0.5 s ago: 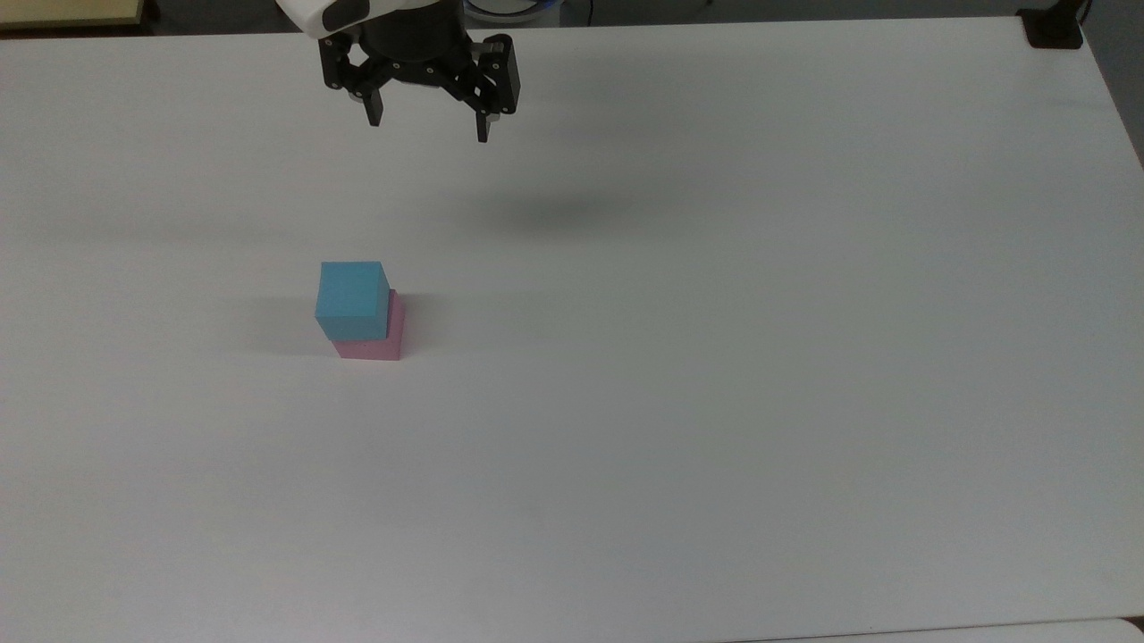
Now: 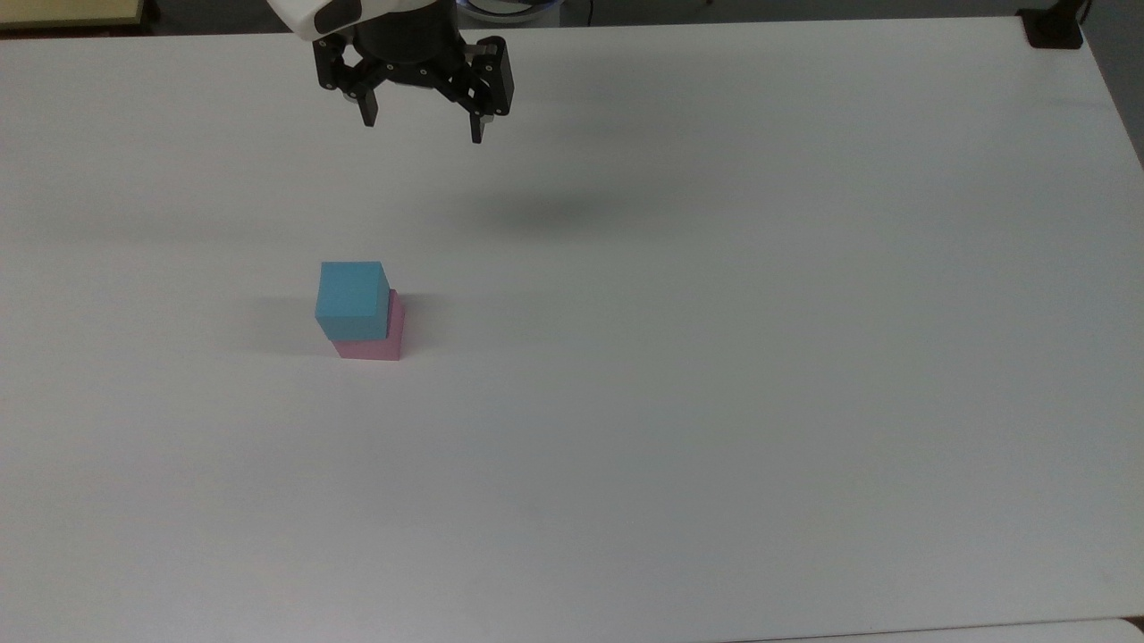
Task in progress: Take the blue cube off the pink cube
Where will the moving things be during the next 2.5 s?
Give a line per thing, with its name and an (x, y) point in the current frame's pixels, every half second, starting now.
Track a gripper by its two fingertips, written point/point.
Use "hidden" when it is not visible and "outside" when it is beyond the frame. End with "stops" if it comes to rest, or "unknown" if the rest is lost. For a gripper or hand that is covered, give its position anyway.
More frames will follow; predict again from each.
blue cube: (352, 302) (352, 302) (352, 302) (348, 303) (388, 307) (513, 316)
black robot gripper: (370, 125)/(477, 143) (363, 132)/(472, 143) (325, 231)/(425, 240) (312, 286)/(390, 295) (356, 302)/(420, 311) (482, 310)/(543, 315)

